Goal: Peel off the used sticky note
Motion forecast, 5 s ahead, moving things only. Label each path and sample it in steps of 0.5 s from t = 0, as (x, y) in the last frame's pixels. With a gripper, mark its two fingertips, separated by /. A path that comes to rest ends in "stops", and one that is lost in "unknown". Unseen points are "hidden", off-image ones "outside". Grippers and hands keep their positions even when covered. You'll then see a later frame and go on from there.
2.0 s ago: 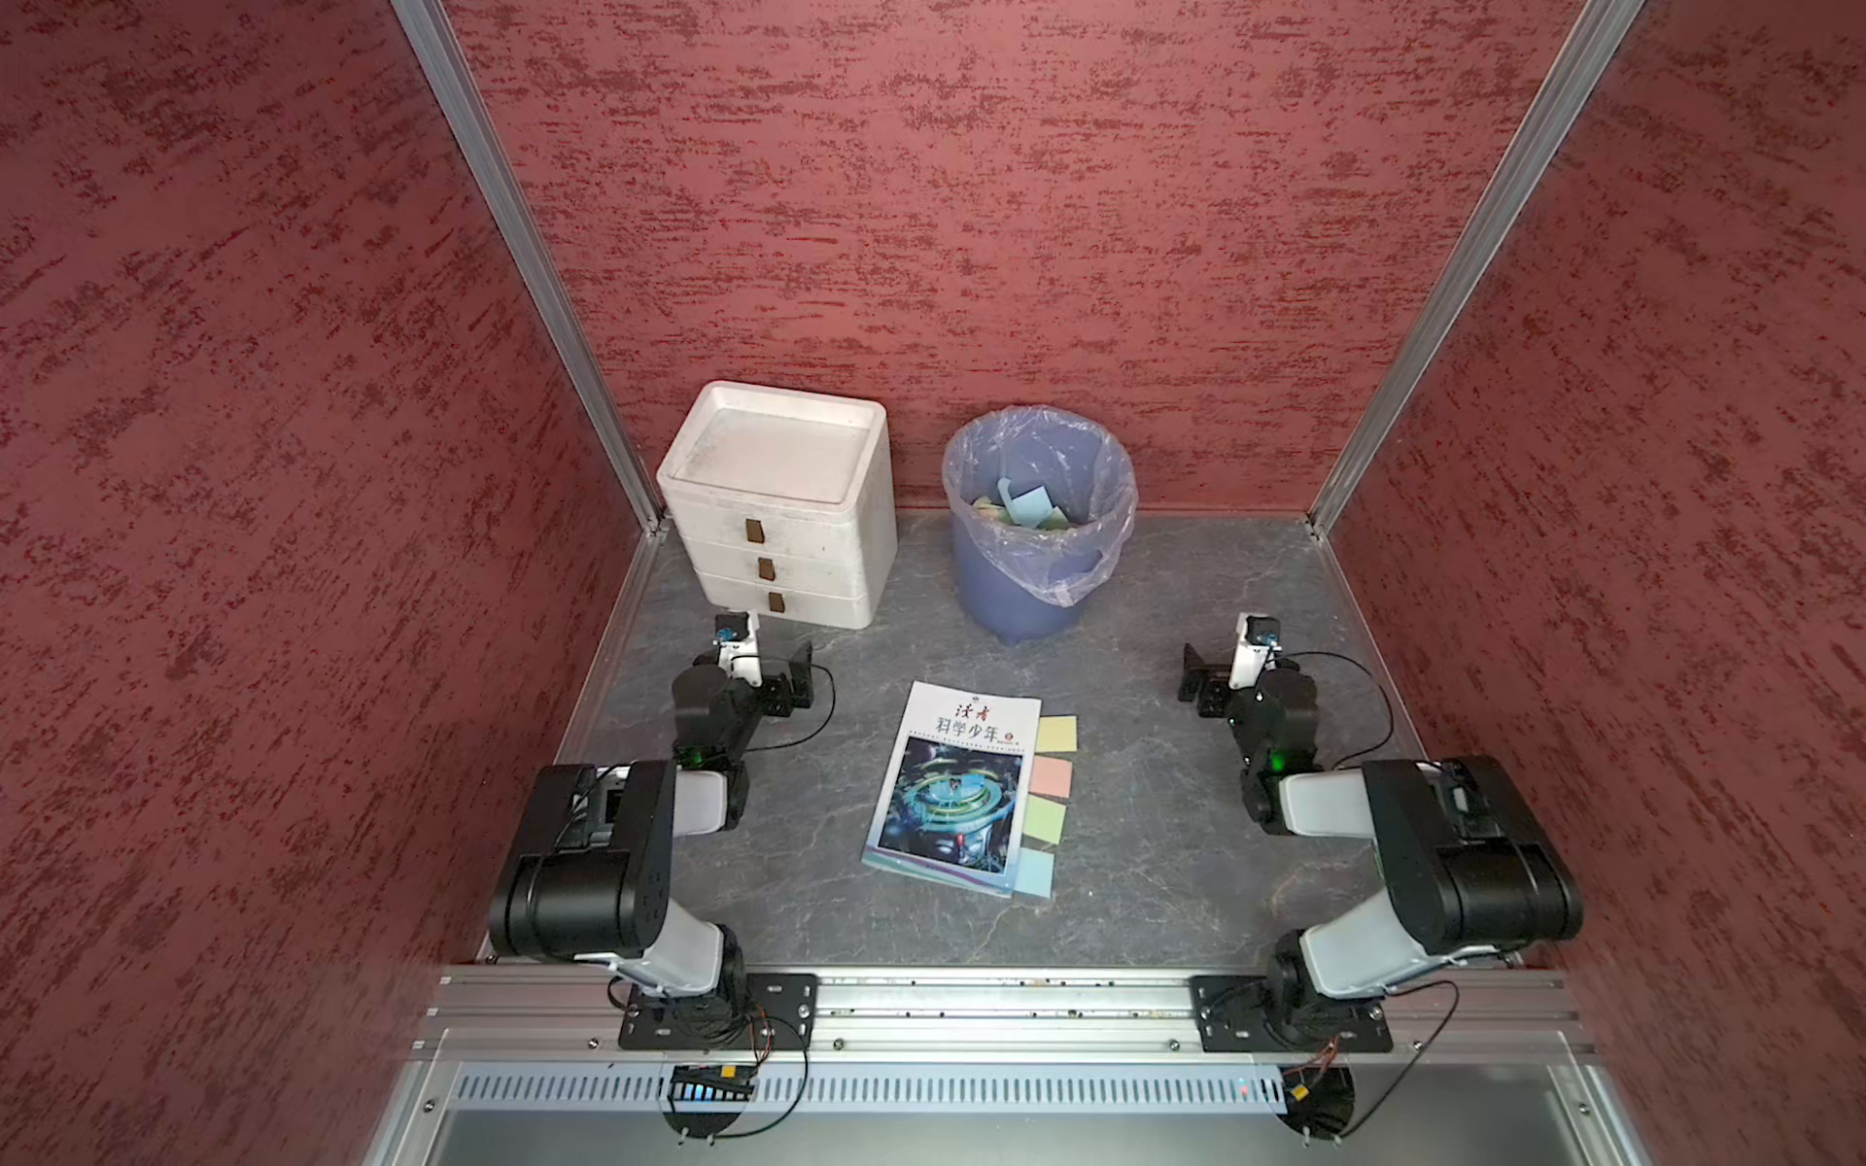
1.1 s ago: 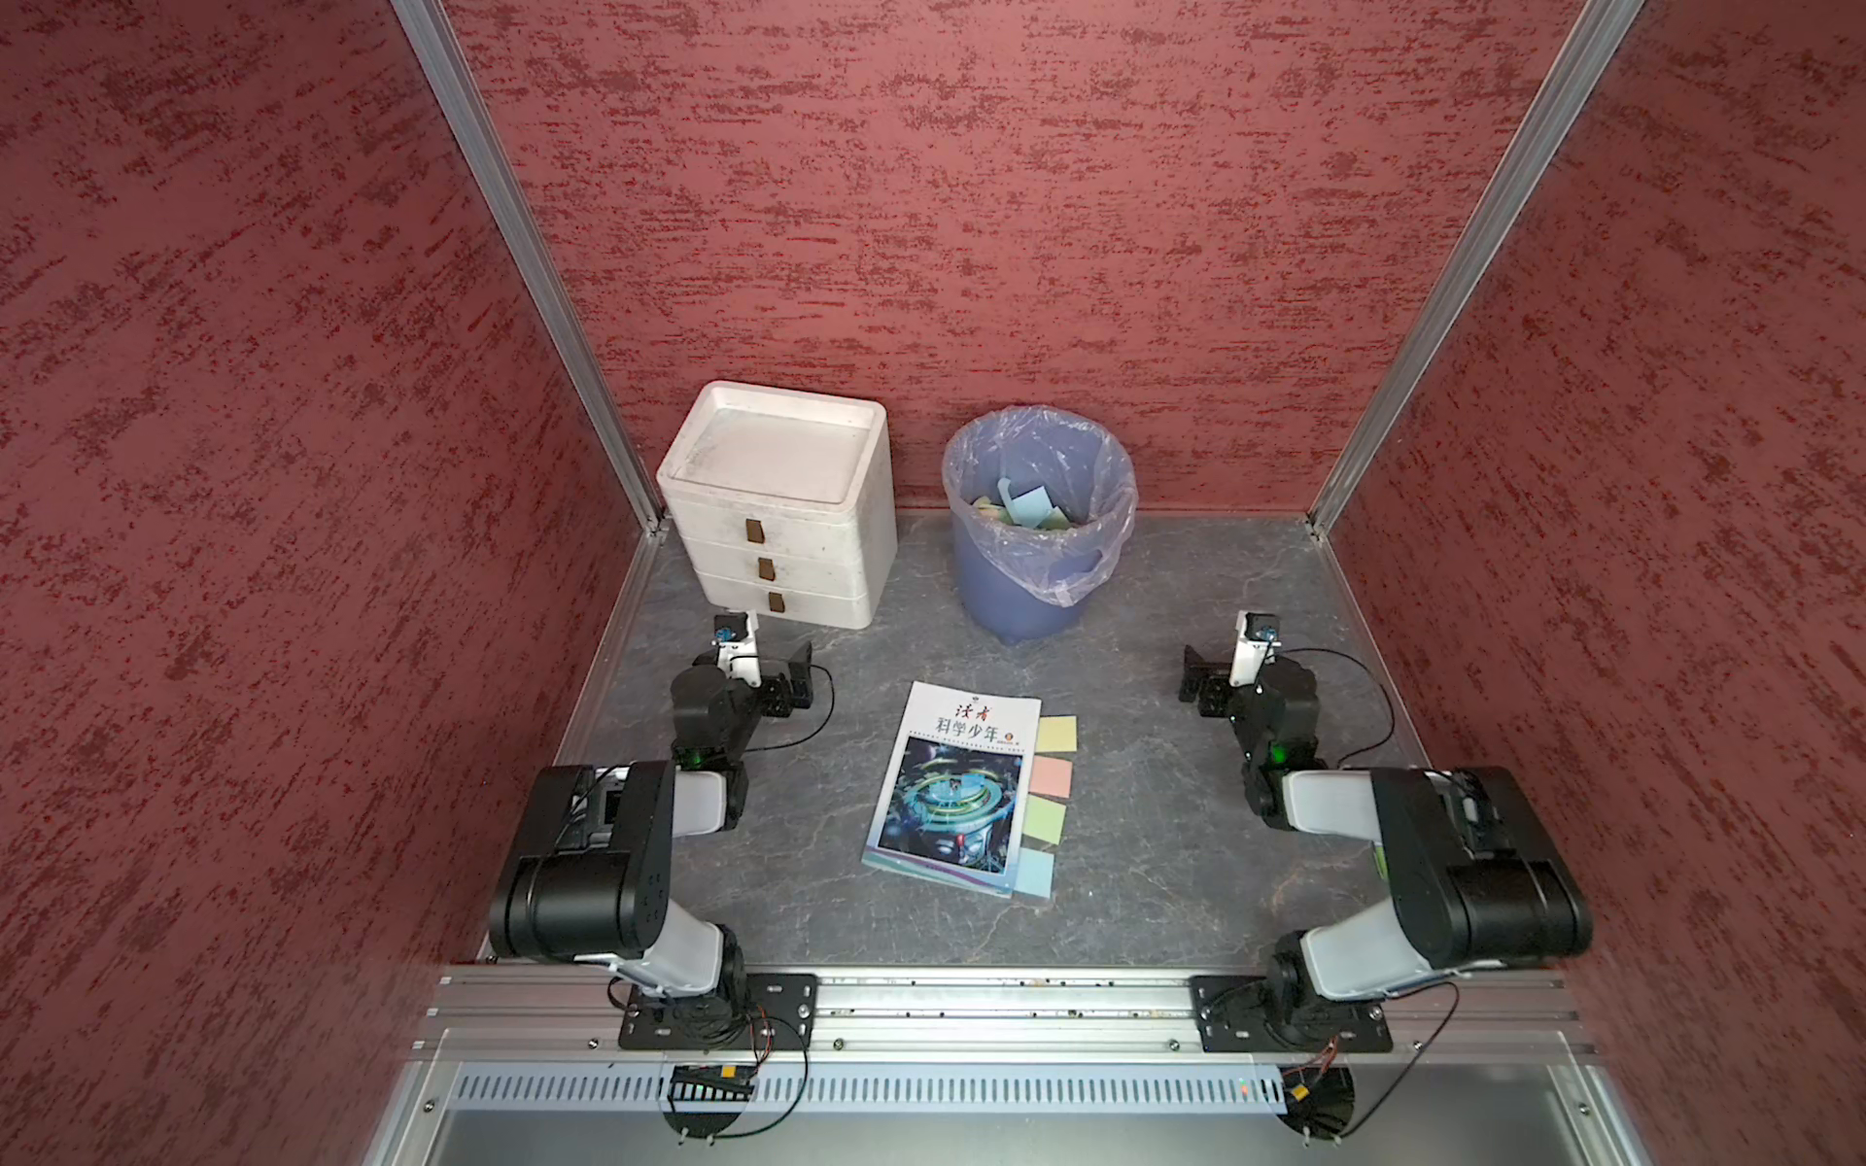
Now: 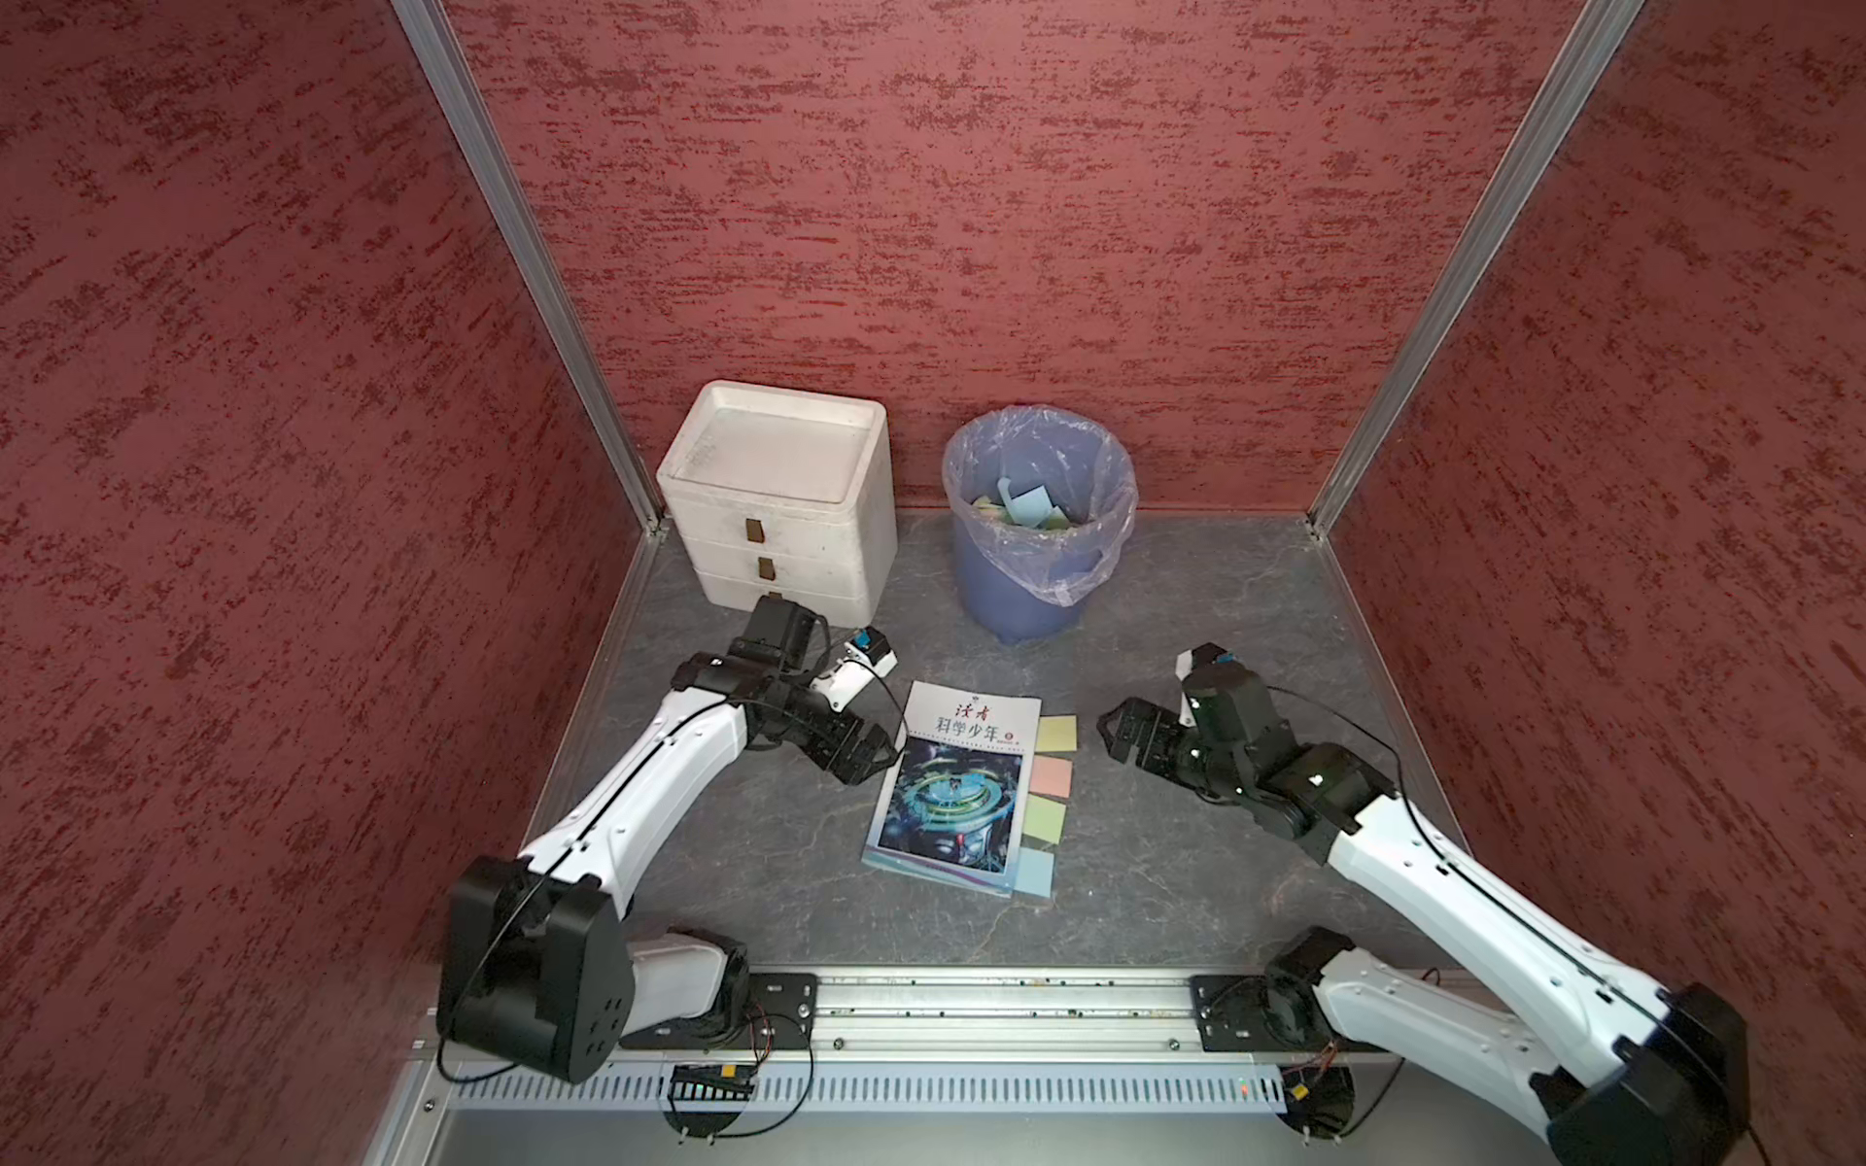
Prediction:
blue sticky note: (1032, 872) (1032, 872) (1032, 872) (1054, 883) stops
robot's left gripper: (846, 719)/(893, 759) (881, 738)/(919, 764) (891, 758)/(919, 774) (916, 776)/(939, 795) (914, 776)/(932, 791) (915, 777)/(926, 786) (913, 774)/(922, 781) (863, 725)/(871, 729) (823, 693)/(832, 697) (843, 711)/(852, 714) (870, 740)/(878, 742)
robot's right gripper: (1102, 723)/(1165, 747) (1026, 741)/(1085, 762) (991, 714)/(1041, 735) (1017, 723)/(1066, 747) (1033, 721)/(1078, 747) (1013, 728)/(1054, 750) (986, 731)/(1027, 749) (922, 739)/(972, 753) (868, 744)/(921, 757) (841, 727)/(885, 748) (876, 713)/(911, 743)

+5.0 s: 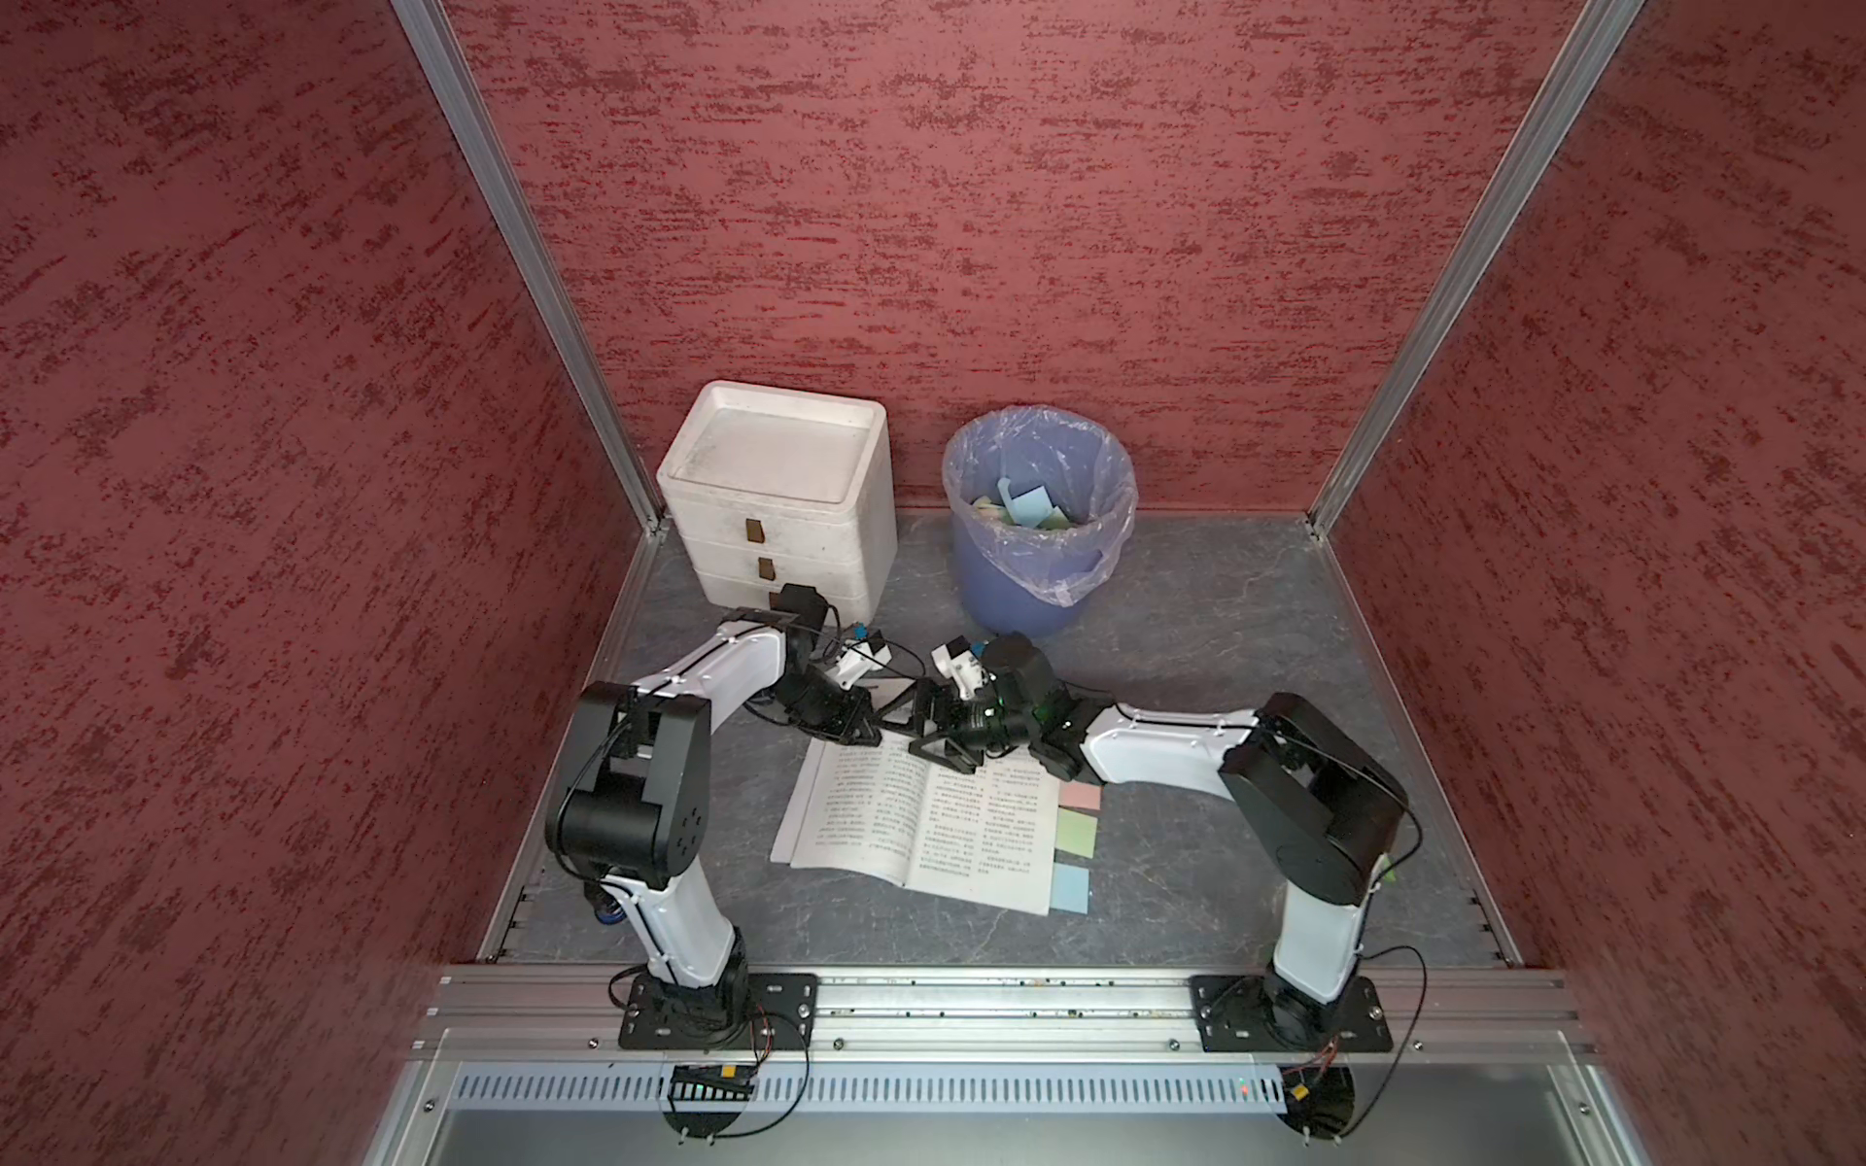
robot's left gripper: (870, 740)/(878, 742) (845, 712)/(856, 716) (946, 708)/(972, 731) (1012, 724)/(1023, 735) (1022, 722)/(1028, 727) (1023, 722)/(1024, 724) (1023, 723)/(1023, 723) (1022, 723)/(1022, 724) (1020, 725)/(1021, 725) (1019, 727)/(1020, 728) (1007, 735)/(1007, 735)
robot's right gripper: (876, 714)/(911, 743) (1011, 675)/(1054, 703) (1101, 716)/(1149, 745) (1083, 729)/(1116, 751) (1080, 715)/(1096, 726) (1080, 717)/(1089, 722) (1075, 724)/(1085, 727) (1074, 730)/(1075, 730) stops

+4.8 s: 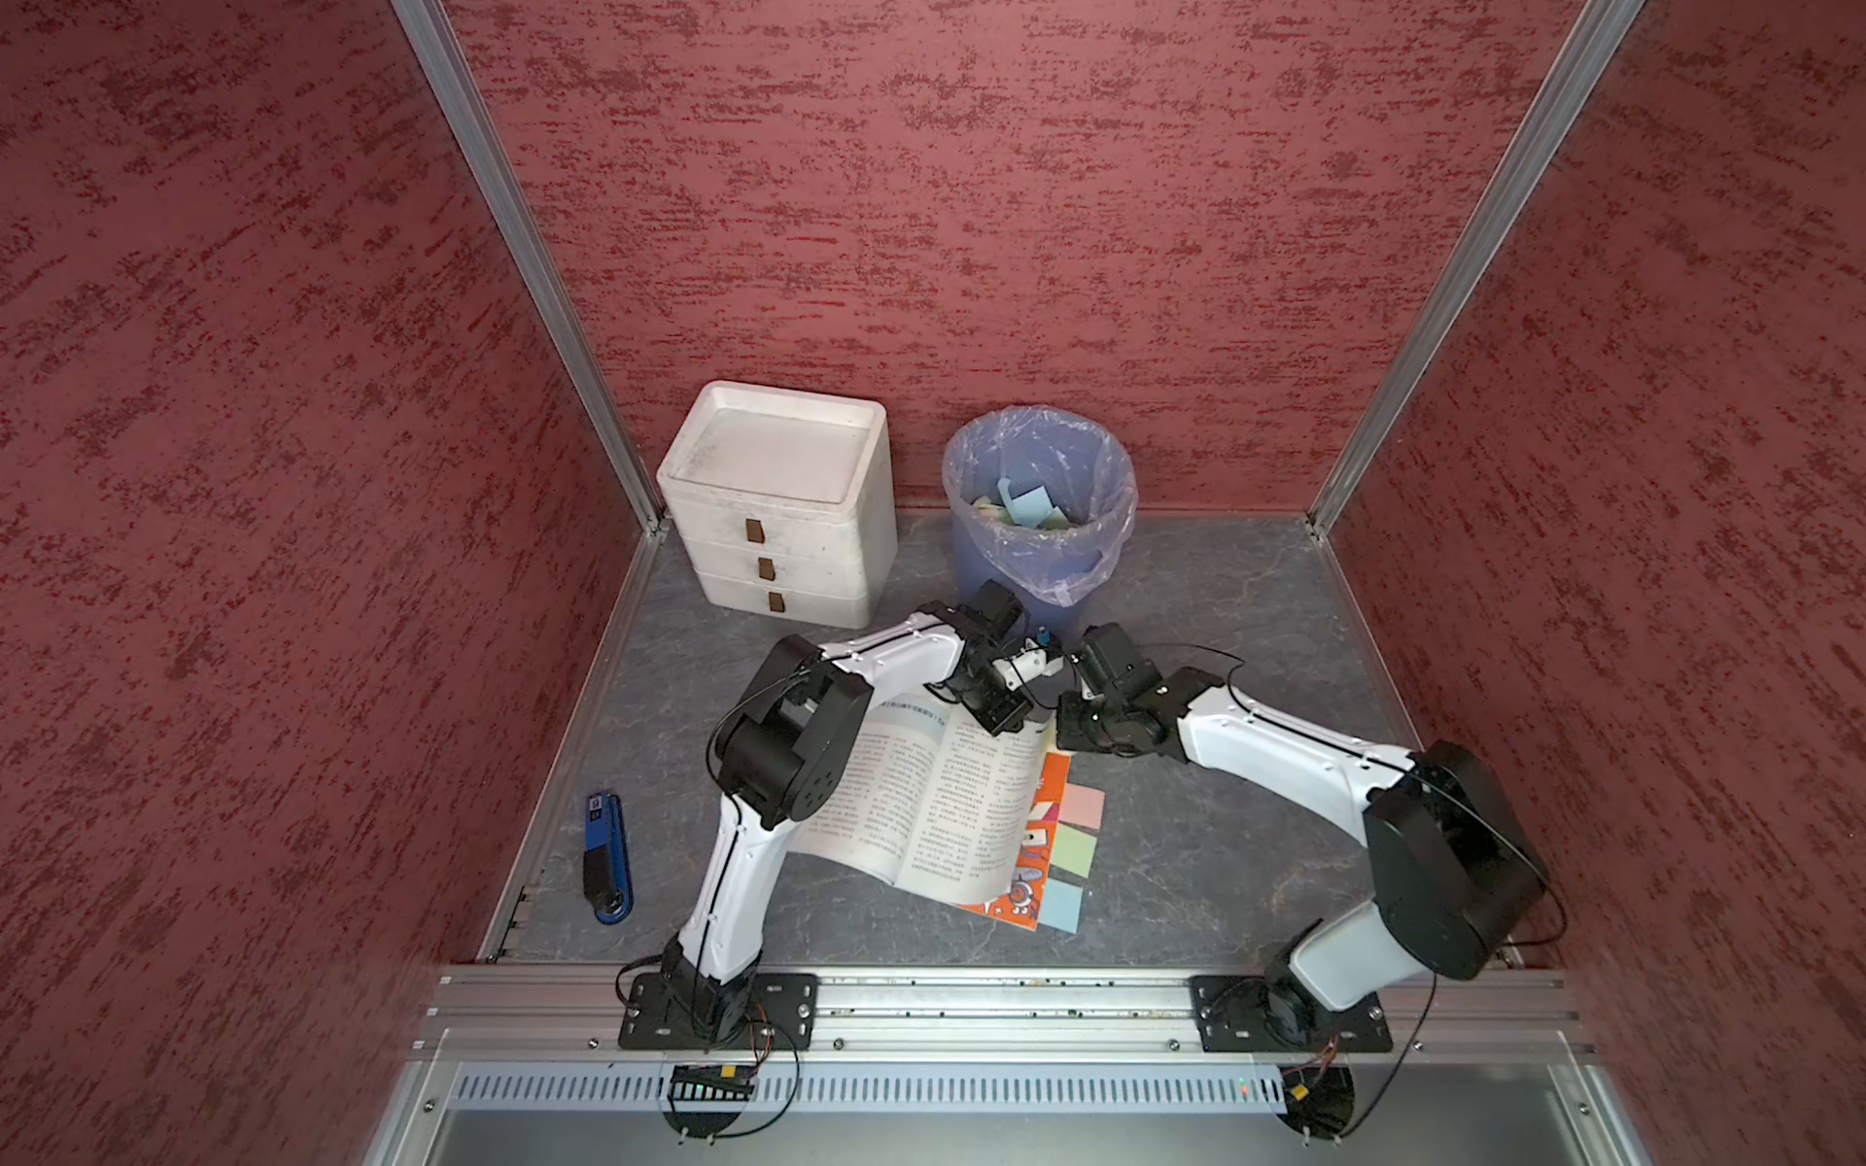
yellow sticky note: (1058, 737) (1058, 764) (1060, 749) (1060, 750) (1076, 731) (1121, 612) (1088, 507) hidden hidden hidden hidden
robot's left gripper: (1016, 728)/(1016, 728) (1004, 758)/(1004, 758) (1016, 791)/(1017, 791) (1018, 787)/(1018, 787) (1016, 784)/(1016, 784) (971, 713)/(975, 715) (878, 715)/(900, 726) (844, 746)/(863, 755) (828, 753)/(846, 762) (838, 776)/(851, 786) (839, 790)/(850, 800)
robot's right gripper: (1070, 726)/(1072, 727) (1074, 750)/(1076, 750) (1061, 745)/(1063, 746) (1071, 737)/(1072, 738) (1088, 741)/(1089, 742) (1150, 612)/(1151, 613) (1110, 448)/(1112, 449) (1046, 445)/(1077, 449) (1033, 497)/(1091, 495) (1066, 739)/(1114, 754) (1032, 763)/(1069, 785)

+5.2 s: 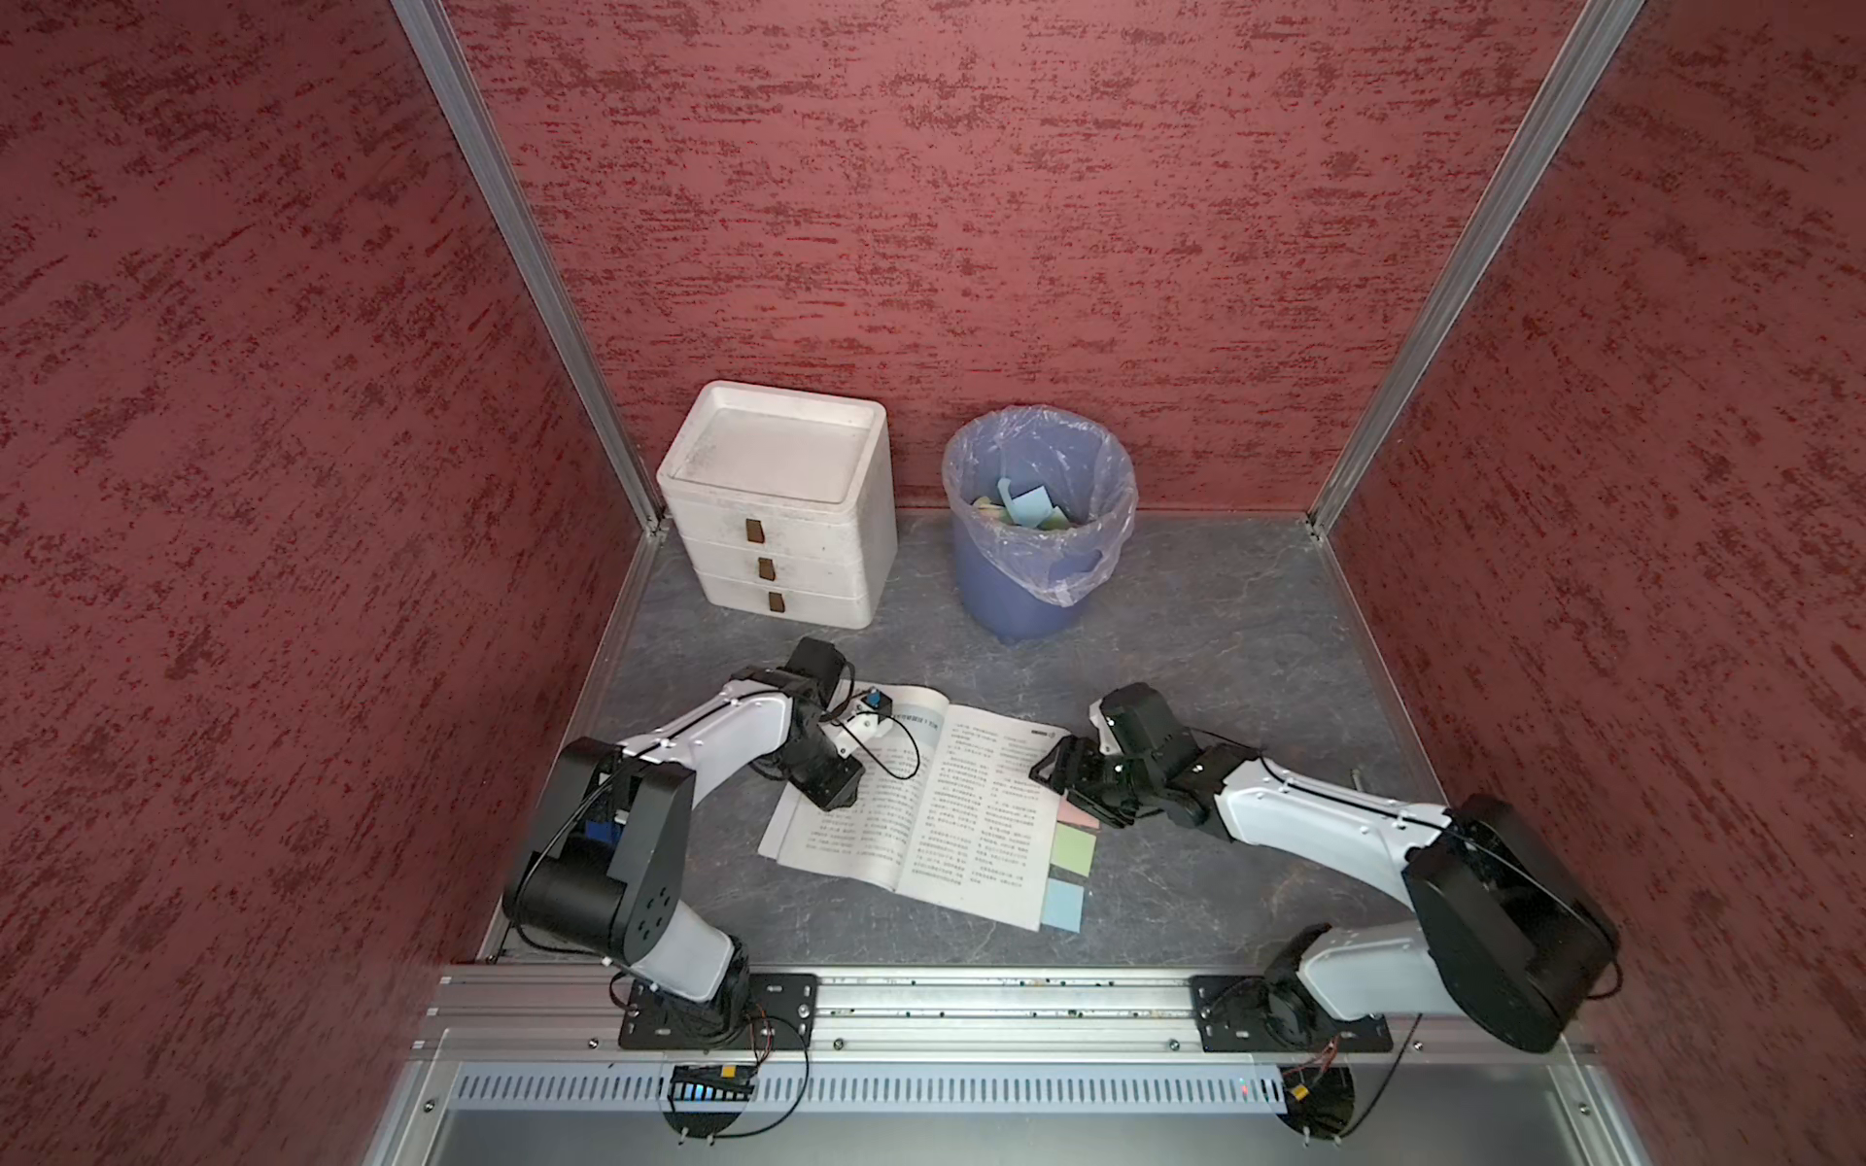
book with blue illustrated cover: (915, 805) (912, 805) (909, 805) (907, 805) (893, 801) (859, 797) (873, 798) (924, 802) (975, 807) (982, 809) (968, 802)
pink sticky note: (1079, 805) (1075, 806) (1073, 807) (1073, 805) (1055, 801) (1016, 790) (1029, 794) (1082, 811) (1135, 827) (1140, 820) (1123, 799)
green sticky note: (1073, 851) (1069, 849) (1067, 848) (1067, 846) (1051, 842) (1016, 833) (1031, 838) (1082, 855) (1133, 871) (1138, 867) (1125, 848)
blue sticky note: (1061, 907) (1059, 903) (1058, 901) (1058, 901) (1043, 899) (1009, 889) (1022, 894) (1069, 912) (1116, 929) (1127, 923) (1120, 904)
robot's left gripper: (840, 793)/(851, 803) (842, 797)/(851, 806) (844, 801)/(852, 809) (844, 801)/(852, 808) (837, 789)/(845, 793) (802, 770)/(809, 772) (750, 768)/(756, 770) (772, 796)/(777, 799) (831, 775)/(836, 779) (868, 789)/(873, 793) (868, 790)/(870, 791)
robot's right gripper: (1032, 772)/(1068, 795) (1023, 776)/(1056, 799) (1019, 774)/(1053, 797) (1004, 776)/(1036, 797) (944, 768)/(976, 783) (851, 758)/(899, 774) (886, 776)/(921, 785) (941, 784)/(943, 784) (1034, 784)/(1035, 784) (1031, 777)/(1033, 777) (959, 759)/(973, 763)

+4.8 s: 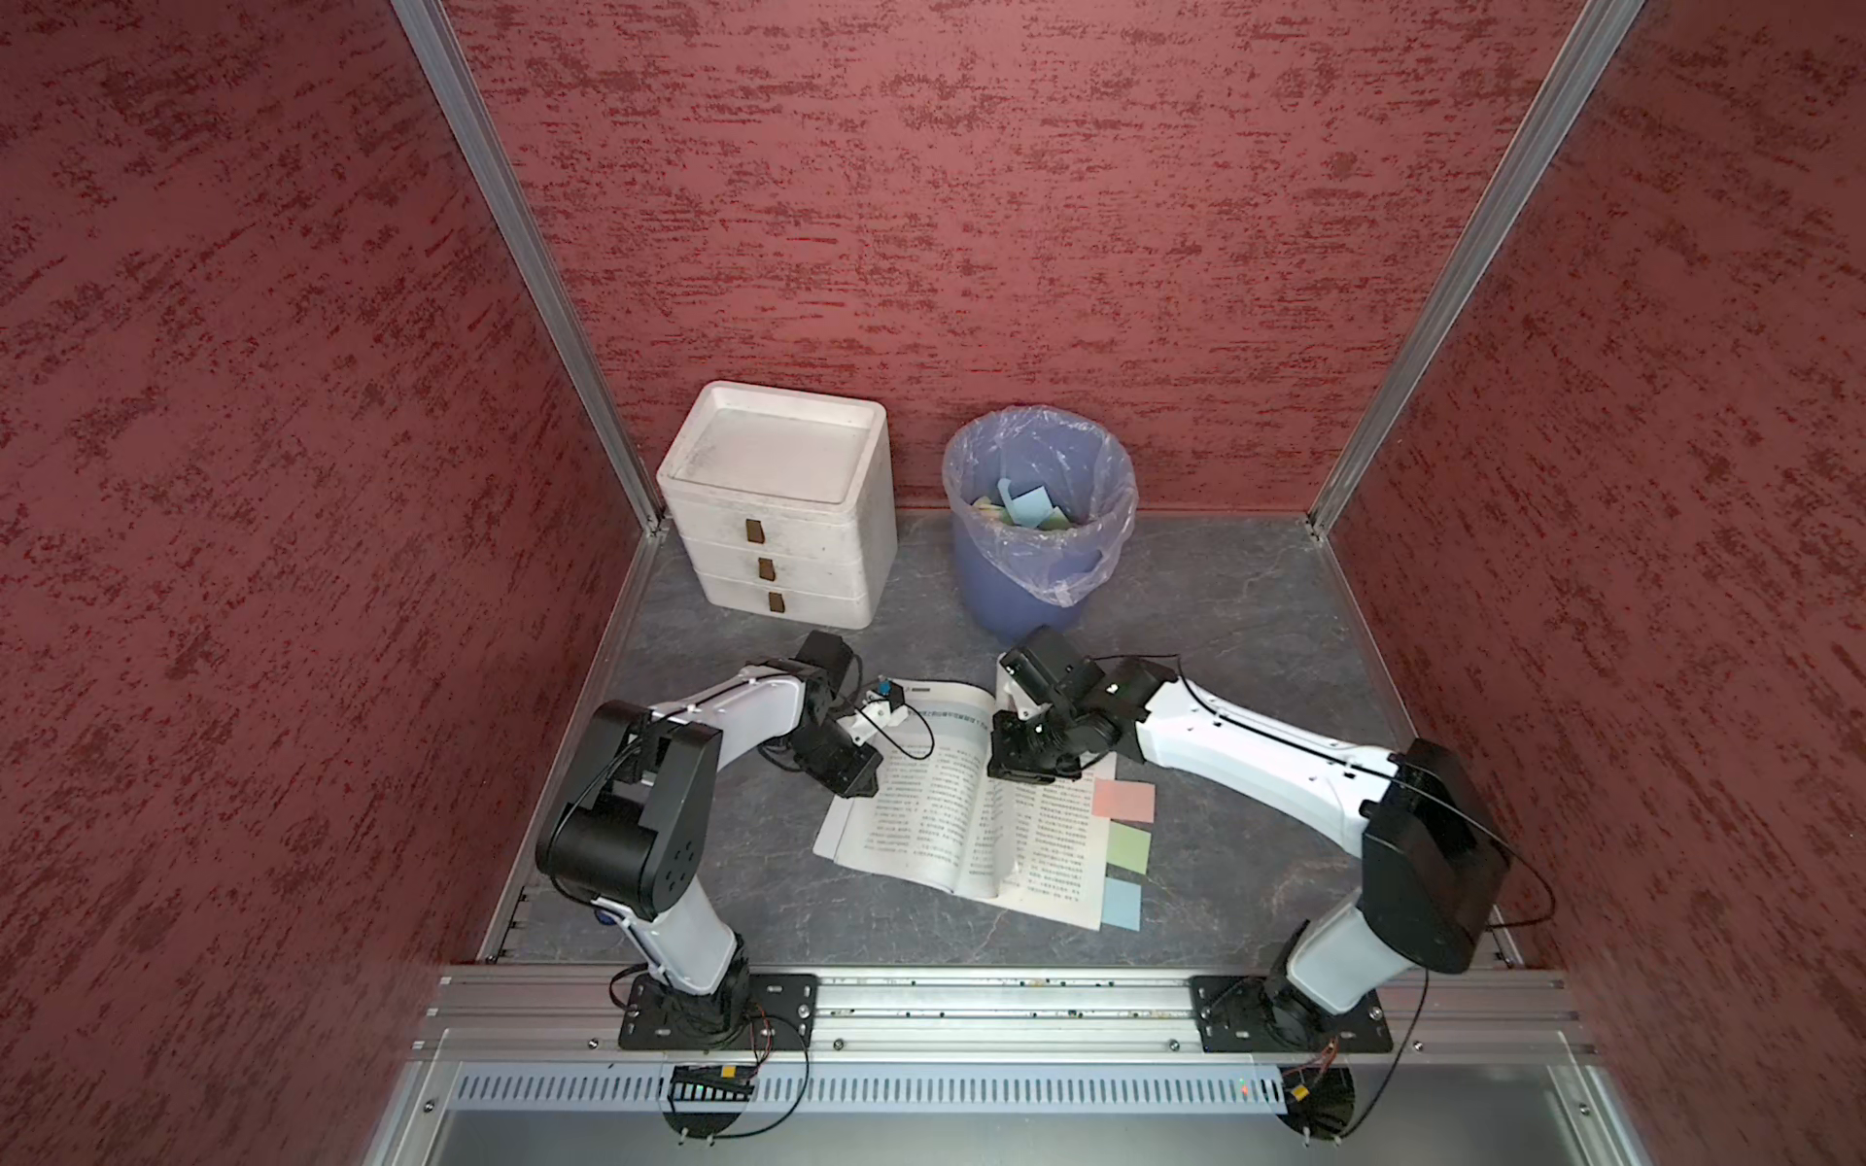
robot's left gripper: (870, 791)/(873, 793) (848, 777)/(849, 777) (812, 721)/(814, 721) (904, 714)/(905, 715) (1020, 748)/(1021, 749) (1053, 755)/(1054, 756) (1079, 744)/(1079, 744) stops
robot's right gripper: (990, 770)/(997, 771) (913, 744)/(940, 757) (866, 728)/(911, 753) (992, 692)/(1039, 722) (1125, 775)/(1175, 816) (1113, 786)/(1153, 818) (1115, 778)/(1134, 793) (1134, 790)/(1140, 794) (1128, 782)/(1129, 783) (1109, 801)/(1110, 801) (1123, 783)/(1124, 783)

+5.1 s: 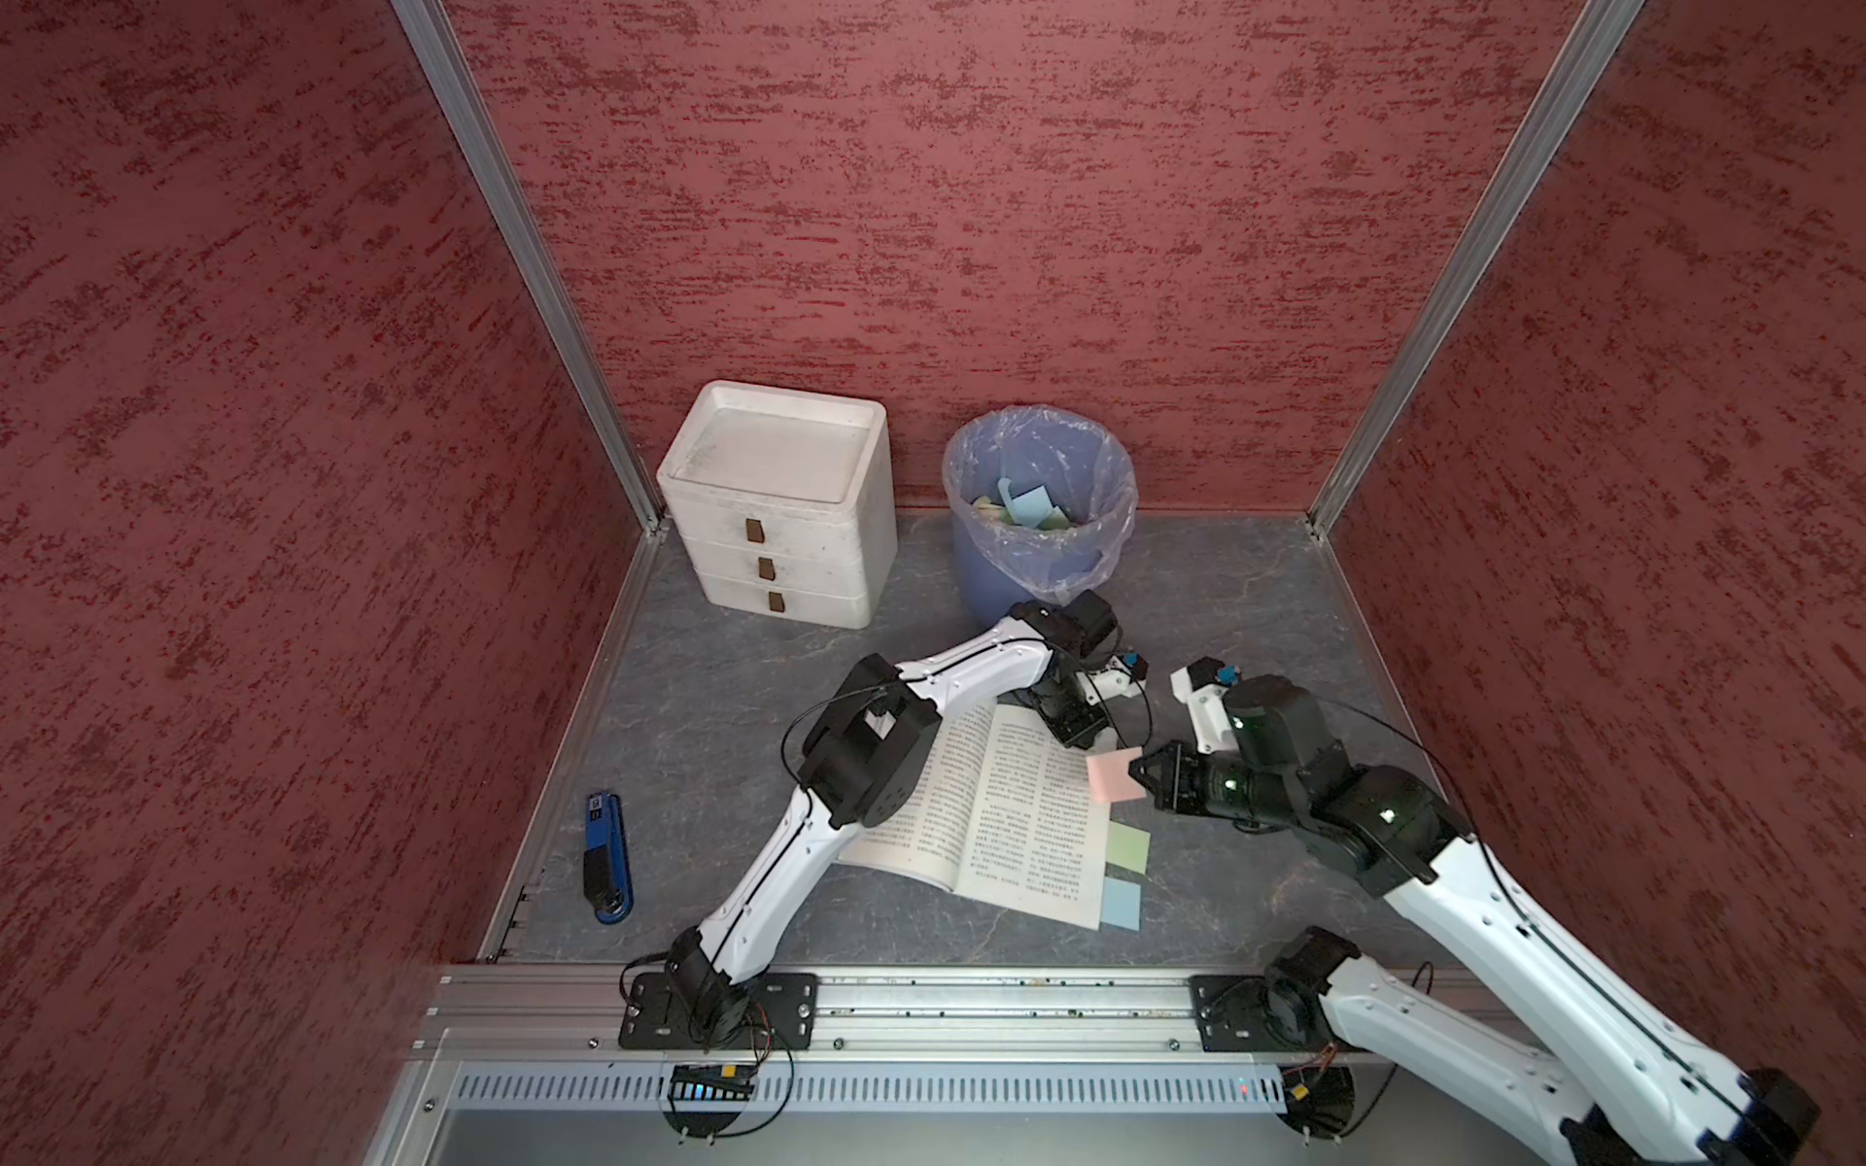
pink sticky note: (1117, 775) (1083, 615) (1050, 455) (1041, 496) hidden hidden hidden hidden hidden hidden hidden
robot's left gripper: (1085, 742)/(1087, 745) (967, 691)/(983, 706) (881, 736)/(898, 746) (873, 745)/(889, 755) (871, 744)/(887, 754) (858, 763)/(872, 771) (861, 782)/(872, 790) stops
robot's right gripper: (1131, 770)/(1132, 770) (1162, 593)/(1164, 593) (1074, 444)/(1075, 444) (1034, 434)/(1072, 443) (994, 436)/(1066, 432) (1111, 658)/(1180, 673) (1108, 809)/(1162, 842) (1078, 814)/(1126, 847) (1064, 811)/(1109, 843) (1041, 814)/(1086, 843) (971, 787)/(1016, 810)

